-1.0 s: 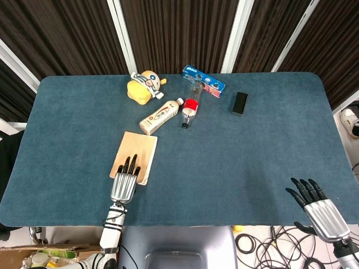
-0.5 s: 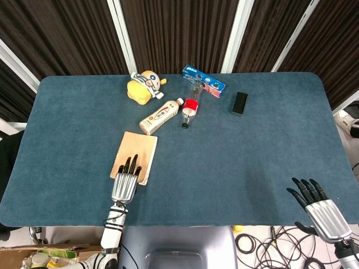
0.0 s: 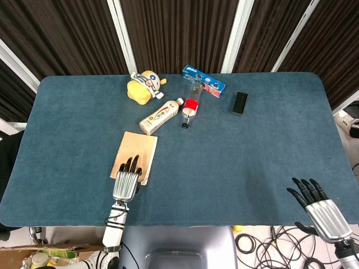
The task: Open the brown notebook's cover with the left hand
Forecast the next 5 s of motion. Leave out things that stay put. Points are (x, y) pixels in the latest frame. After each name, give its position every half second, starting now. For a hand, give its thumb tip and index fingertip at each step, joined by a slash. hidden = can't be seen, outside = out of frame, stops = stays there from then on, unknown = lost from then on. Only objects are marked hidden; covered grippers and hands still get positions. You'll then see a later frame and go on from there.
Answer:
brown spiral notebook: (134, 158) (134, 158) (131, 156) (128, 153) (127, 152) (127, 152) (125, 150) (120, 145) (116, 142) stops
left robot hand: (139, 178)/(140, 169) (137, 173)/(137, 165) (125, 164)/(124, 158) (111, 157)/(108, 152) (113, 150)/(110, 145) (114, 144)/(111, 139) (105, 141)/(101, 136) (91, 139)/(86, 134) (85, 141)/(81, 136) (86, 141)/(76, 123) (86, 145)/(77, 117)

